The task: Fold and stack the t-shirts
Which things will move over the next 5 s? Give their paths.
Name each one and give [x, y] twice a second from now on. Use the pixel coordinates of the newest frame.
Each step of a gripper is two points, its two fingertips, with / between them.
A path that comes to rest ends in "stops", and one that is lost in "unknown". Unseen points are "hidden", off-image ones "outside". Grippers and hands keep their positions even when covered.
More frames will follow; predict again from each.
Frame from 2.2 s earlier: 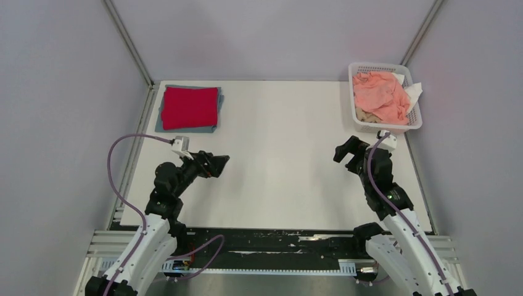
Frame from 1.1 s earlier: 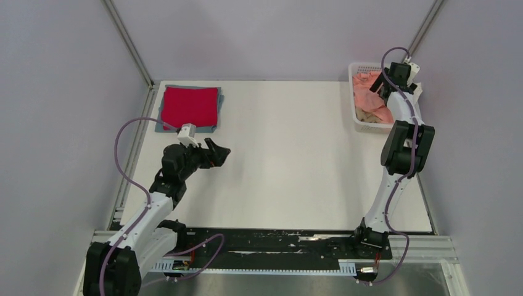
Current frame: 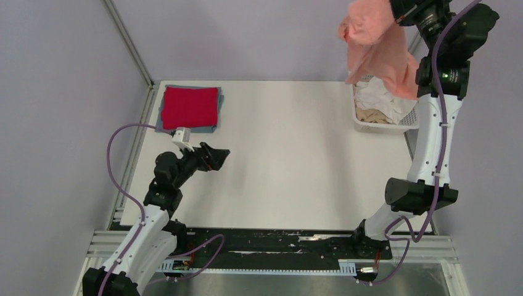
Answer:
salmon pink t-shirt: [378, 46] [281, 97] [281, 143] [286, 154] [286, 154] [286, 154] [286, 154] [287, 154] [286, 153] [279, 140] [274, 131]
robot's left gripper: [212, 149]/[228, 150] [210, 153]/[227, 153] [207, 155]/[223, 154] [218, 168]/[234, 163] [230, 149]/[248, 142] [237, 152]/[256, 149] [249, 152]/[252, 152] [251, 157]/[251, 157] [252, 158]/[252, 158] [225, 135]/[225, 135] [184, 96]/[184, 96]
robot's right gripper: outside [290, 43]/[290, 43] [285, 105]/[286, 104] [297, 137]/[312, 141] [328, 135]/[351, 145] [330, 148]/[354, 158] [330, 149]/[353, 159] [320, 167]/[340, 175] [313, 173]/[322, 176] [331, 145]/[332, 146] [368, 103]/[369, 103]

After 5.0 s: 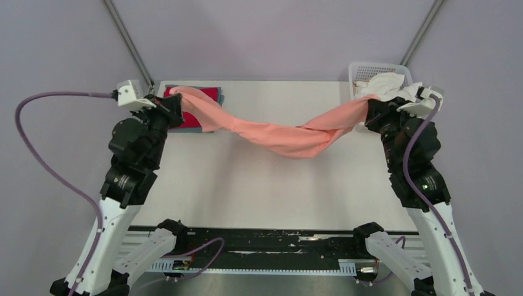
salmon pink t-shirt: [274, 131] [263, 134] [270, 130] [279, 134] [285, 149] [285, 149] [285, 149] [278, 137] [267, 116] [252, 125] [253, 108]
robot's left gripper: [179, 93]/[179, 93] [158, 75]/[158, 75] [187, 53]/[187, 53] [189, 131]/[189, 131] [209, 153]/[209, 153] [214, 154]/[214, 154] [213, 153]/[213, 153] [199, 121]/[199, 121] [125, 73]/[125, 73] [154, 35]/[154, 35] [180, 18]/[180, 18]
robot's right gripper: [372, 100]/[373, 100] [392, 84]/[393, 84] [376, 70]/[377, 70] [371, 121]/[372, 121] [346, 138]/[360, 145] [346, 159]/[366, 173] [340, 183]/[341, 184] [354, 131]/[354, 131] [398, 79]/[399, 79] [372, 65]/[373, 65] [364, 42]/[365, 42]

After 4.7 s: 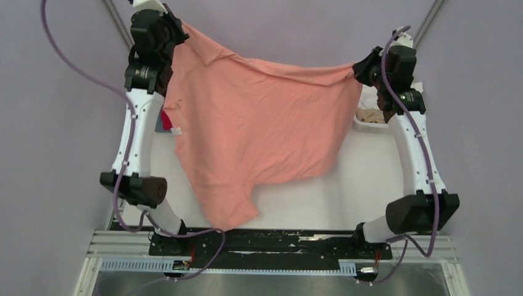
salmon pink t-shirt: [252, 125] [255, 92] [266, 95] [272, 114] [273, 129] [277, 143] [282, 157] [282, 153] [283, 139] stops
robot's left gripper: [177, 19]/[177, 19] [178, 7]/[178, 7] [204, 91]/[204, 91] [212, 142]/[212, 142] [205, 164]/[205, 164] [207, 207]/[213, 202] [205, 189]/[222, 177] [228, 176]/[244, 166] [226, 146]/[240, 135] [216, 155]/[235, 147] [205, 191]/[223, 185]
robot's right gripper: [357, 66]/[357, 66] [367, 36]/[368, 37] [351, 93]/[351, 94] [350, 123]/[350, 123] [358, 143]/[359, 143] [367, 175]/[370, 178] [362, 160]/[385, 175] [318, 167]/[339, 175] [319, 144]/[340, 150] [337, 138]/[360, 148] [344, 153]/[366, 166]

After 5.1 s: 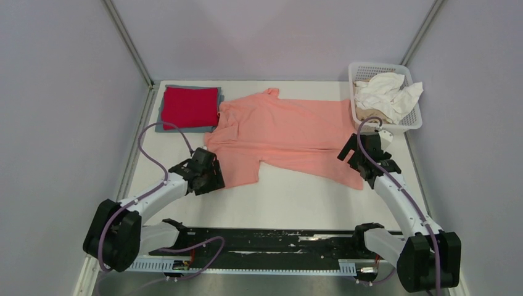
salmon pink t-shirt: [283, 137] [283, 137] [283, 137] [283, 137] [283, 136] [273, 119] [271, 139] [257, 182] [268, 176] [274, 171] [273, 169]
robot's left gripper: [208, 190]/[223, 186] [222, 181]/[222, 181] [222, 182]/[222, 182] [222, 179]/[222, 179] [225, 170]/[225, 170] [193, 100]/[193, 100] [99, 69]/[99, 69] [114, 83]/[114, 83] [193, 73]/[193, 73] [214, 97]/[214, 97] [218, 90]/[218, 90]
robot's right gripper: [344, 155]/[366, 168] [357, 165]/[377, 181] [353, 181]/[365, 190] [353, 181]/[356, 183] [347, 175]/[347, 175] [373, 105]/[373, 105] [416, 88]/[416, 88] [423, 106]/[424, 107] [375, 122]/[375, 122] [357, 128]/[357, 129] [352, 121]/[353, 122]

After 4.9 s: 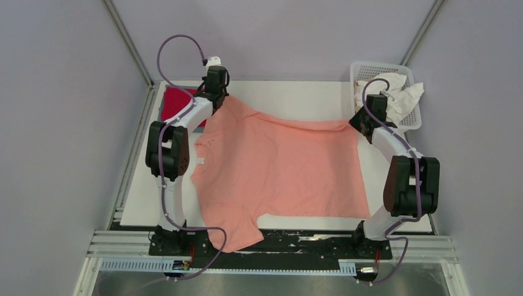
robot's left gripper: [217, 89]/[217, 89] [220, 92]/[220, 92] [214, 94]/[214, 94] [212, 89]/[230, 81] [229, 109]/[246, 100] [235, 121]/[251, 112] [237, 117]/[253, 107] [241, 111]/[255, 100] [241, 115]/[256, 105] [242, 109]/[255, 99] [243, 111]/[255, 103]
robot's right gripper: [354, 121]/[354, 121] [345, 119]/[346, 119] [350, 108]/[352, 110] [338, 88]/[353, 101] [309, 112]/[327, 121] [306, 121]/[324, 130] stops

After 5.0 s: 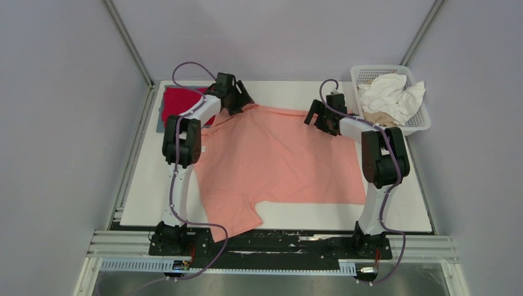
robot's left gripper: [243, 110]/[255, 102] [246, 105]/[247, 104] [251, 89]/[253, 88] [246, 85]/[260, 78] [250, 129]/[268, 126] [240, 155]/[259, 151] [238, 150]/[258, 147] [223, 194]/[246, 196] [217, 230]/[228, 231] [227, 235]/[227, 235] [234, 220]/[234, 220]
robot's right gripper: [307, 122]/[325, 130] [307, 121]/[325, 129] [307, 121]/[325, 129] [308, 120]/[326, 128] [309, 110]/[328, 118] [315, 87]/[332, 96] [312, 95]/[332, 103] [319, 135]/[339, 145] [323, 132]/[343, 143] [329, 135]/[349, 147] [342, 161]/[359, 178]

